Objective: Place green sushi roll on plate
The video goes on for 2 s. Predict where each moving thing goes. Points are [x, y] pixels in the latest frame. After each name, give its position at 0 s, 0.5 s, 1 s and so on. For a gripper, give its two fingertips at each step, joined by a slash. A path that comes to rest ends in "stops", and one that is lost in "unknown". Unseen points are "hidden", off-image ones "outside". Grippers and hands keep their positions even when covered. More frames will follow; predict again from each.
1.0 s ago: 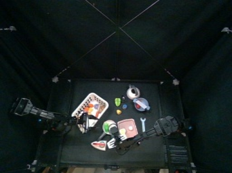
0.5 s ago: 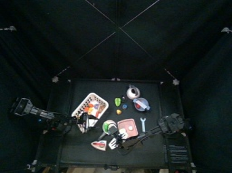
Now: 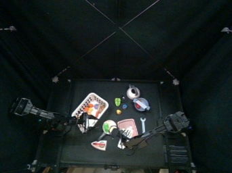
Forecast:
right gripper: [120, 130]/[115, 138] [123, 131]/[121, 140] [126, 131]/[126, 140] stops

